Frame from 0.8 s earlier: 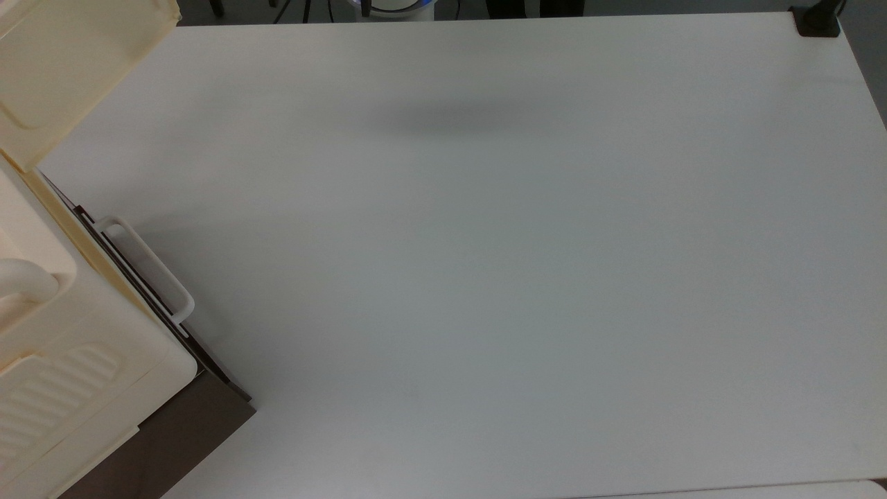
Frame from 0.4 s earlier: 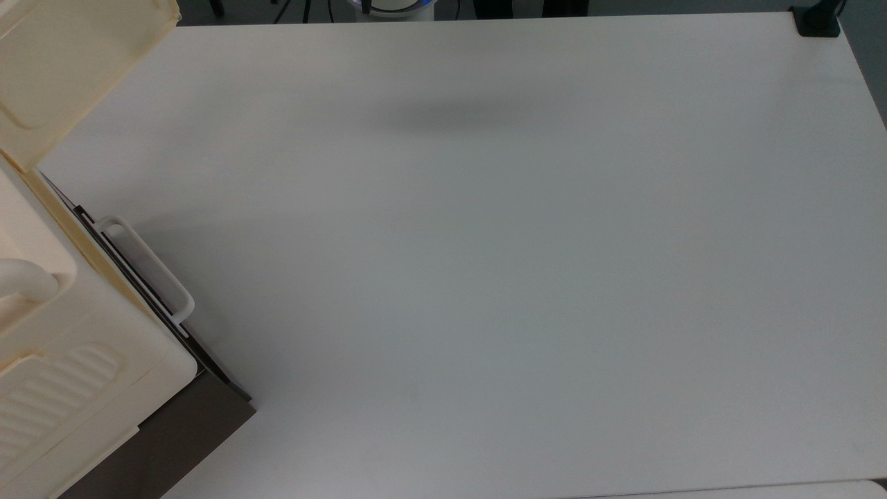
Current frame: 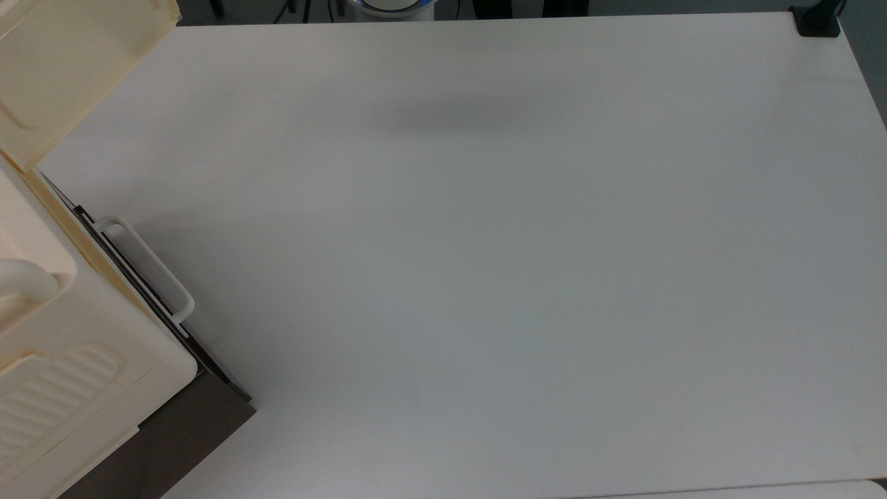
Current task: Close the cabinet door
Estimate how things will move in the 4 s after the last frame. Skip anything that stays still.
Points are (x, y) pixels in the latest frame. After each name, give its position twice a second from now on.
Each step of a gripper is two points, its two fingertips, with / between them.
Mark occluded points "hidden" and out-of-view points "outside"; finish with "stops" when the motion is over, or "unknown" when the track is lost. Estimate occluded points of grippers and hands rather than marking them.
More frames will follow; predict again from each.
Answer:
cream cabinet door: (68, 60) (68, 60) (68, 60) (68, 60) (68, 60) (112, 81) (93, 242) (91, 249) (91, 249)
black robot gripper: outside outside outside outside outside (46, 40)/(60, 37) (19, 105)/(34, 102) (24, 116)/(39, 114) (222, 115)/(231, 112)

